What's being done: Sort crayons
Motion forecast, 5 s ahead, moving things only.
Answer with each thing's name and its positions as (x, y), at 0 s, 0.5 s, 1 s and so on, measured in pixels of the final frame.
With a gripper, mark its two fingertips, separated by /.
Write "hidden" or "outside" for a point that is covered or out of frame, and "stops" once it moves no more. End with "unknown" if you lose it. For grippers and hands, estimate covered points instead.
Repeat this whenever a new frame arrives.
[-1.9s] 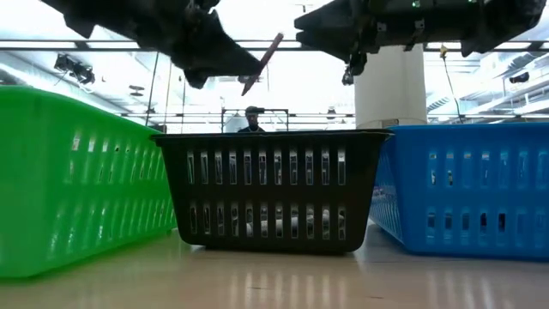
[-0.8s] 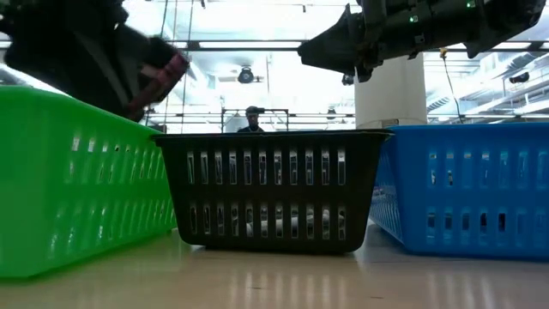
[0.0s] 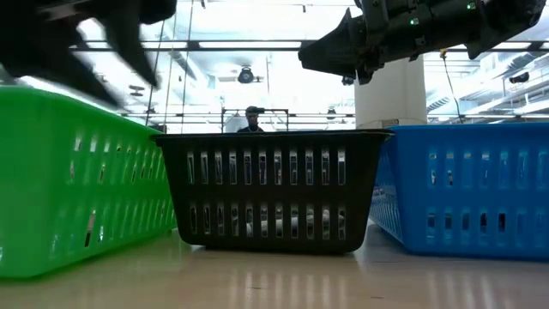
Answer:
red crayon: hidden hidden hidden hidden hidden hidden (200, 104) (140, 95) (85, 182) (51, 233) (51, 233)
robot's left gripper: (166, 85)/(133, 102) (220, 133)/(211, 137) (216, 175)/(219, 176) (208, 208)/(211, 212) (207, 212)/(207, 212) (216, 175)/(216, 175) (208, 86)/(207, 87) (131, 108)/(128, 109) (160, 118)/(122, 131) (174, 87)/(149, 99) (168, 126)/(148, 136)
robot's right gripper: (300, 56)/(303, 64) (301, 56)/(304, 64) (302, 63)/(305, 70) (303, 68)/(307, 74) (303, 68)/(307, 74) (304, 72)/(308, 78) (307, 80)/(310, 84) stops

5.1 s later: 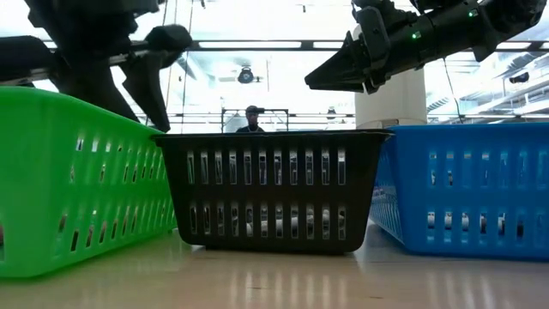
robot's left gripper: (168, 131)/(148, 140) (156, 171)/(137, 180) (165, 190)/(147, 199) (167, 198)/(155, 201) (149, 211)/(138, 213) (137, 201)/(136, 201) (175, 103)/(175, 103) (177, 55)/(176, 55) (163, 86)/(162, 87) (134, 146)/(117, 155) (198, 104)/(181, 113)

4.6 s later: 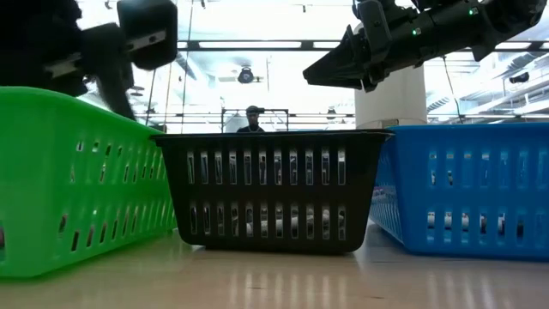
pink crayon: hidden hidden hidden hidden hidden hidden hidden hidden (298, 49) (298, 52) (309, 60)
robot's left gripper: (141, 136)/(119, 148) (203, 115)/(187, 123) (207, 167)/(206, 170) (199, 191)/(203, 193) (192, 208)/(193, 211) (211, 192)/(211, 192) (272, 117)/(273, 117) (297, 56)/(297, 55) (302, 41)/(302, 41) (301, 42)/(302, 40) (298, 56)/(303, 49)
robot's right gripper: (305, 74)/(308, 80) (305, 73)/(308, 79) (304, 70)/(307, 76) (304, 69)/(307, 75) (304, 69)/(307, 75) (303, 68)/(306, 74) (299, 36)/(302, 45) (298, 26)/(301, 36) (298, 24)/(301, 32) (299, 27)/(299, 29) (302, 39)/(302, 41)

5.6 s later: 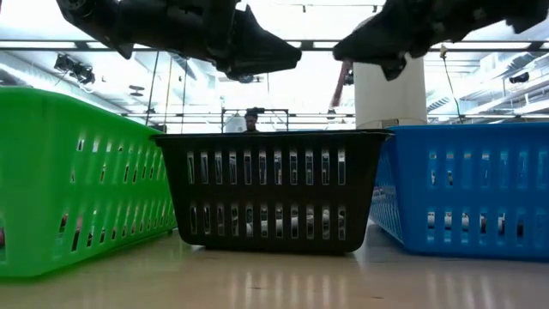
pink crayon: (342, 79) (449, 82) (527, 82) hidden hidden hidden hidden hidden hidden hidden hidden
robot's left gripper: (296, 63)/(300, 55) (296, 64)/(299, 58) (296, 65)/(299, 61) (295, 67)/(299, 64) (295, 65)/(300, 57) (263, 97)/(268, 91) (232, 149)/(239, 143) (213, 169)/(208, 168) (223, 176)/(210, 175) (229, 194)/(210, 194) (219, 214)/(200, 216)
robot's right gripper: (337, 53)/(337, 56) (427, 56)/(423, 62) (541, 105)/(535, 112) outside outside (499, 104)/(500, 124) (456, 164)/(463, 170) (429, 160)/(434, 166) (417, 160)/(421, 165) (412, 152)/(415, 158) (409, 149)/(411, 156)

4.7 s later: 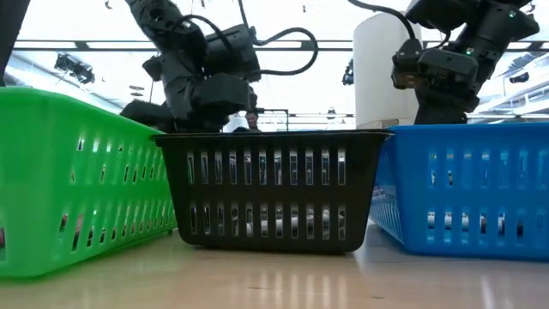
dark pink crayon: hidden hidden hidden hidden (202, 80) (205, 90) (189, 87) (99, 196) (77, 223) stops
robot's left gripper: (224, 202)/(204, 203) (210, 216)/(198, 218) (183, 215)/(183, 215) (180, 162)/(179, 162) (197, 87)/(195, 87) (207, 106)/(204, 107) (193, 105)/(179, 109) (164, 115)/(122, 124) (221, 112)/(191, 121) (225, 164)/(210, 170) (231, 172)/(222, 178)
robot's right gripper: (410, 150)/(412, 156) (409, 149)/(411, 156) (409, 149)/(412, 156) (400, 147)/(404, 151) (355, 97)/(358, 100) (349, 92)/(352, 93) stops

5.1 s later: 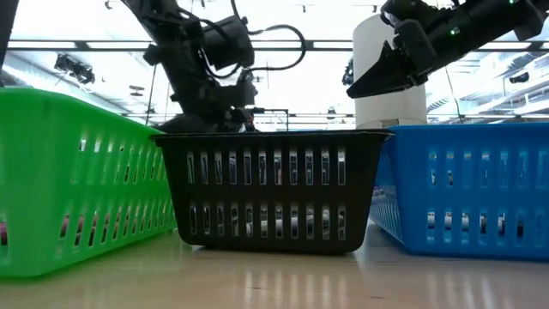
pale gray crayon: hidden hidden hidden hidden hidden hidden (281, 88) (284, 41) (298, 77) (277, 179) (276, 215)
robot's left gripper: (236, 174)/(228, 179) (242, 188)/(234, 193) (241, 201)/(233, 205) (228, 212)/(228, 212) (226, 191)/(225, 192) (247, 150)/(247, 150) (277, 96)/(277, 96) (272, 42)/(272, 41) (297, 87)/(297, 86) (290, 136)/(279, 124) (264, 145)/(255, 143)
robot's right gripper: (348, 93)/(351, 95) (349, 94)/(351, 96) (349, 94)/(351, 96) (351, 99)/(353, 100) (352, 99)/(354, 101) (338, 68)/(341, 74) (318, 23)/(321, 30) (334, 86)/(336, 90) (357, 95)/(360, 95) (362, 98)/(364, 98) (365, 99)/(366, 99)

